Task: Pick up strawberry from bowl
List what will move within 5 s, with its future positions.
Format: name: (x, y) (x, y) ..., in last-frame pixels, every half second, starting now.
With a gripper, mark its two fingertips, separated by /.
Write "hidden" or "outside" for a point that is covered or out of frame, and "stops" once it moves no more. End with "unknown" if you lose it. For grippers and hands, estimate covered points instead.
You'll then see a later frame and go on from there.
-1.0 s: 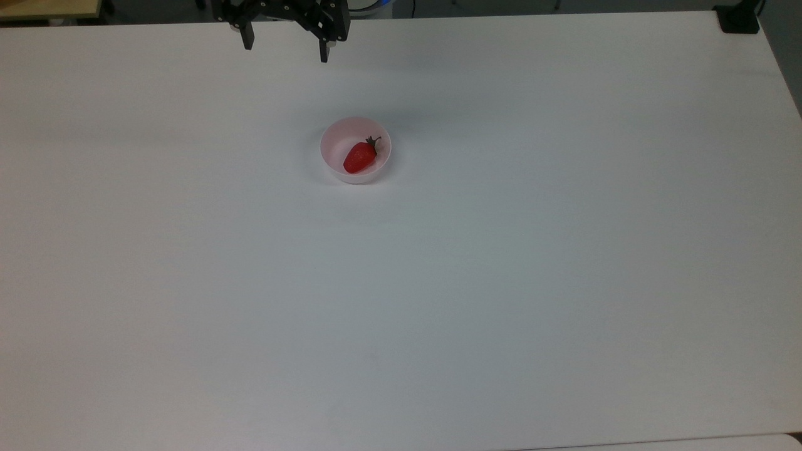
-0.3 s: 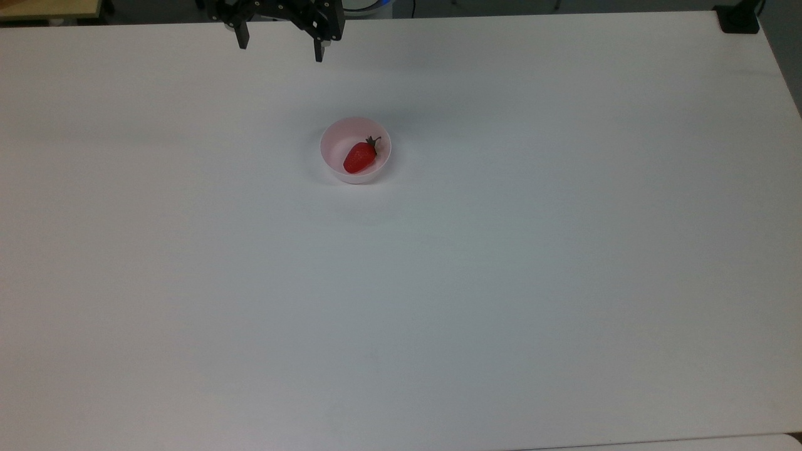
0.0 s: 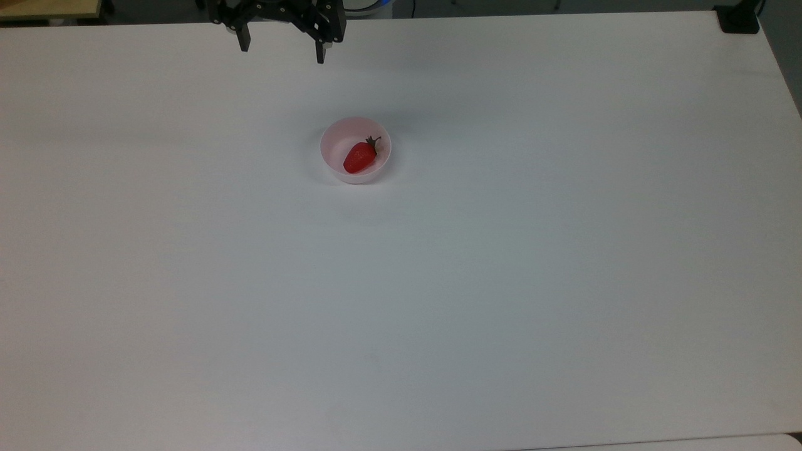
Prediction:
red strawberry: (361, 155) (361, 155) (361, 155) (361, 155) (361, 155) (361, 155) (358, 155) (348, 144) (330, 138) (254, 165) (222, 197)
gripper: (252, 52)/(319, 61) (293, 80)/(355, 77) (330, 127)/(379, 136) (337, 140)/(380, 154) (340, 149)/(377, 164) (341, 153)/(377, 168) (345, 155)/(374, 169) (341, 149)/(363, 159) (326, 140)/(350, 146) (247, 172)/(272, 174) (217, 202)/(243, 206)

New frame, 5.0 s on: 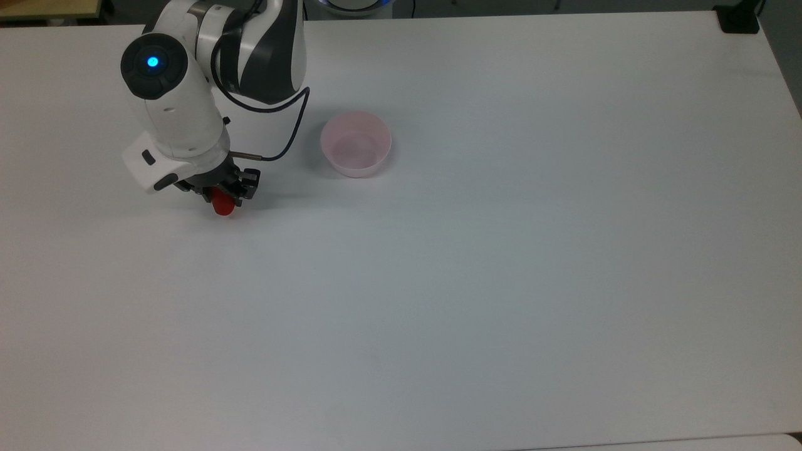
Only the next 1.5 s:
gripper: (217, 202)/(243, 205) (199, 200)/(253, 206) (243, 138)/(305, 140) (279, 61)/(346, 68)

